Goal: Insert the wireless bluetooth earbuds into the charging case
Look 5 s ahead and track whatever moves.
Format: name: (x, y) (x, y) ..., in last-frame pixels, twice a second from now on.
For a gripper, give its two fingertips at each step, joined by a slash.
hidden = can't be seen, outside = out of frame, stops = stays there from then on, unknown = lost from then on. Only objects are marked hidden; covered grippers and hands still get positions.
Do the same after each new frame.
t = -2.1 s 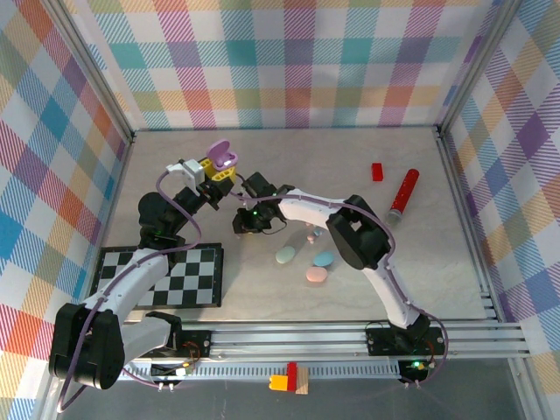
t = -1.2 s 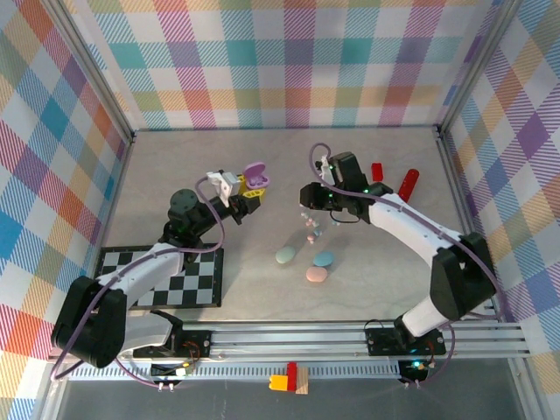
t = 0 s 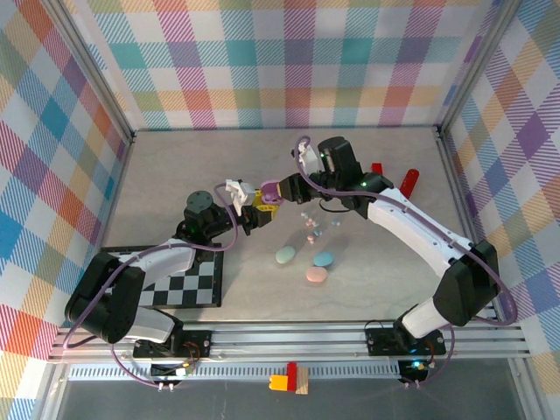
purple charging case: (272, 192) (271, 191) (270, 189) (271, 189) (273, 191) (273, 186) (272, 175) (272, 169) (274, 177) (275, 189) (273, 191)
robot's left gripper: (273, 197)/(277, 206) (272, 196)/(276, 204) (272, 193)/(277, 201) (273, 194)/(278, 202) (274, 196)/(279, 205) (273, 189)/(278, 197) (272, 173)/(278, 181) (275, 169)/(280, 178) (264, 172)/(280, 197) (262, 226)/(281, 249) (262, 246)/(281, 267)
robot's right gripper: (279, 187)/(283, 186) (278, 189)/(282, 188) (275, 192)/(282, 189) (276, 189)/(286, 184) (271, 171)/(278, 169) (271, 178)/(278, 176) (278, 169)/(288, 177) (274, 170)/(276, 174) (279, 172)/(282, 174) (273, 191)/(277, 194) (268, 194)/(274, 196)

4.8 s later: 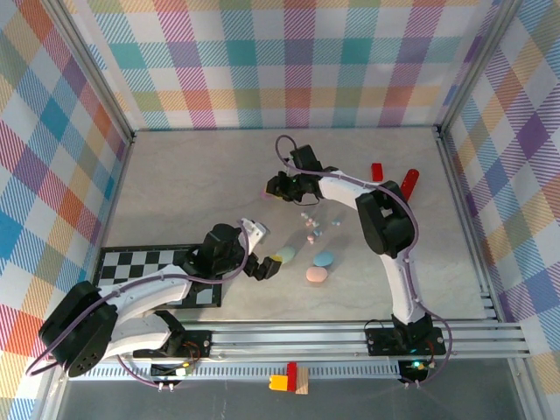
mint green charging case: (285, 255) hidden hidden hidden hidden (305, 234) (305, 233) (308, 208) (312, 191) stops
robot's left gripper: (260, 238)/(280, 259) (266, 250)/(283, 270) (276, 247)/(289, 263) (283, 251)/(289, 259) (291, 243)/(296, 252) (305, 232)/(309, 242) (307, 231)/(311, 242) (308, 198)/(318, 219) (313, 182)/(320, 202) (316, 180)/(321, 197) (319, 183)/(322, 198)
robot's right gripper: (268, 191)/(272, 193) (267, 192)/(279, 197) (278, 185)/(294, 191) (296, 186)/(311, 194) (316, 221)/(328, 230) (309, 230)/(315, 238) (310, 231)/(312, 234) (316, 205)/(317, 209) (320, 185)/(319, 190) stops

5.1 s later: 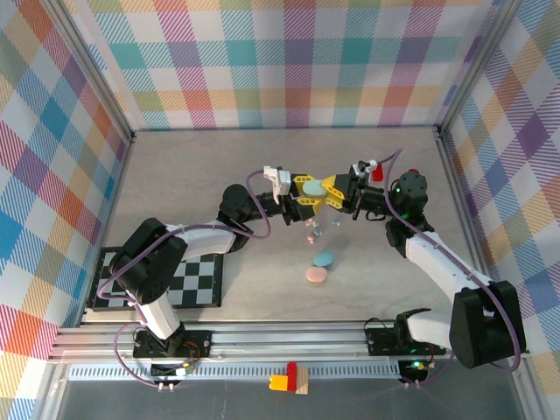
robot's left gripper: (319, 184)/(322, 198) (320, 186)/(322, 198) (320, 185)/(323, 198) (321, 184)/(323, 198) (321, 185)/(323, 199) (321, 187)/(323, 198) (320, 188)/(322, 198) (318, 196)/(318, 206) (318, 198)/(317, 208) stops
robot's right gripper: (323, 184)/(322, 190) (324, 184)/(322, 189) (323, 186)/(322, 191) (324, 186)/(322, 191) (324, 186)/(323, 191) (324, 186)/(323, 191) (335, 178)/(337, 193) (326, 207)/(343, 188) (318, 204)/(337, 182) (318, 190)/(340, 170) (315, 186)/(330, 171)

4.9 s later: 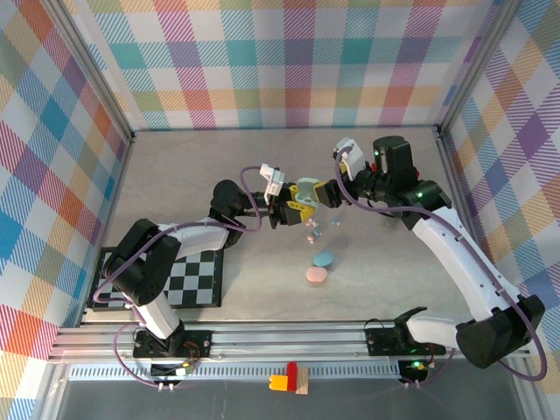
mint green charging case: (308, 192) (307, 192) (304, 191) (297, 189) (290, 187) stops
robot's left gripper: (315, 199)/(314, 209) (314, 199)/(313, 209) (314, 198)/(313, 208) (302, 195)/(302, 204) (294, 193)/(295, 202) stops
robot's right gripper: (316, 187)/(334, 170) (312, 188)/(317, 181) (313, 190)/(324, 174) (339, 185)/(354, 176) (326, 215)/(340, 221) (306, 213)/(319, 220) (303, 214)/(315, 220) (308, 219)/(316, 224) stops

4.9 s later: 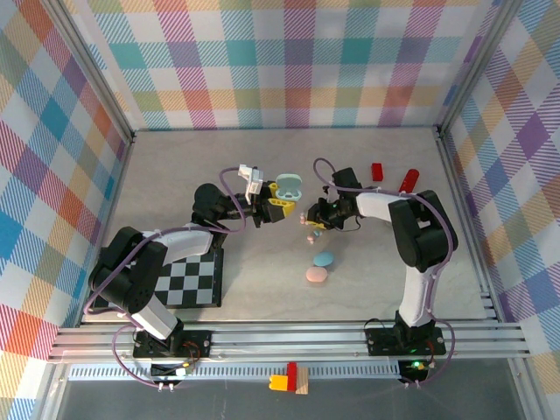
robot's right gripper: (307, 221)/(312, 223) (308, 221)/(312, 223) (317, 220)/(321, 221) (319, 203)/(324, 203) (293, 188)/(299, 185) (295, 194)/(300, 191) (292, 193)/(297, 190) (292, 193)/(298, 189) (291, 195)/(296, 191) (292, 197)/(297, 192) (287, 196)/(296, 188)

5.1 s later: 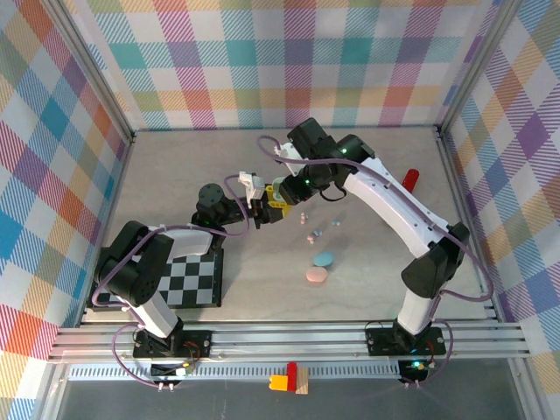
mint green charging case: (283, 189) (283, 189) (272, 182) stops
mint green earbud: hidden (289, 195) (278, 187) stops
mint green earbud: (304, 215) (304, 215) (304, 215) (305, 215) (305, 215) (306, 215) (321, 215) stops
robot's left gripper: (288, 194)/(291, 203) (288, 193)/(290, 202) (275, 186)/(279, 195) (274, 183)/(277, 193) (273, 184)/(276, 194) stops
robot's right gripper: (286, 196)/(297, 188) (296, 184)/(307, 180) (324, 186)/(335, 187) (313, 211)/(320, 214) (306, 213)/(312, 216) (306, 213)/(309, 215) (323, 210)/(327, 213) (319, 211)/(326, 216) (307, 211)/(315, 215) (316, 207)/(326, 211) (313, 209)/(323, 213)

